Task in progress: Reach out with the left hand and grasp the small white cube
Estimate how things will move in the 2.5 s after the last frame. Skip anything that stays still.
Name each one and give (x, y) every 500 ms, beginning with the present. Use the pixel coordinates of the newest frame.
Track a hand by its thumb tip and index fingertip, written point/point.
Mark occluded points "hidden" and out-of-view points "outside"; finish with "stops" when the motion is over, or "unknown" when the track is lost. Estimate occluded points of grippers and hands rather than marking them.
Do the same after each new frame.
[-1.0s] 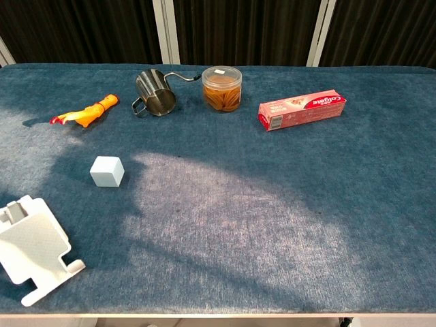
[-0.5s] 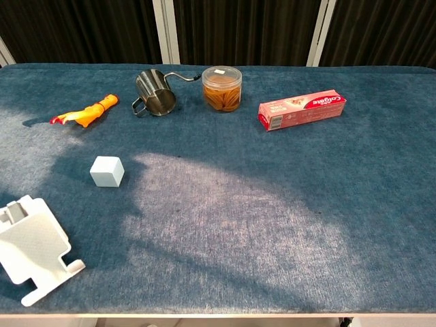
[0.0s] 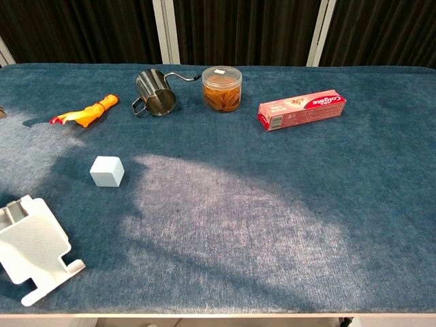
left robot hand: outside (43, 182)/(72, 127) (65, 179)/(90, 135) (82, 187)/(104, 147) (99, 191)/(118, 157) (112, 191)/(127, 159)

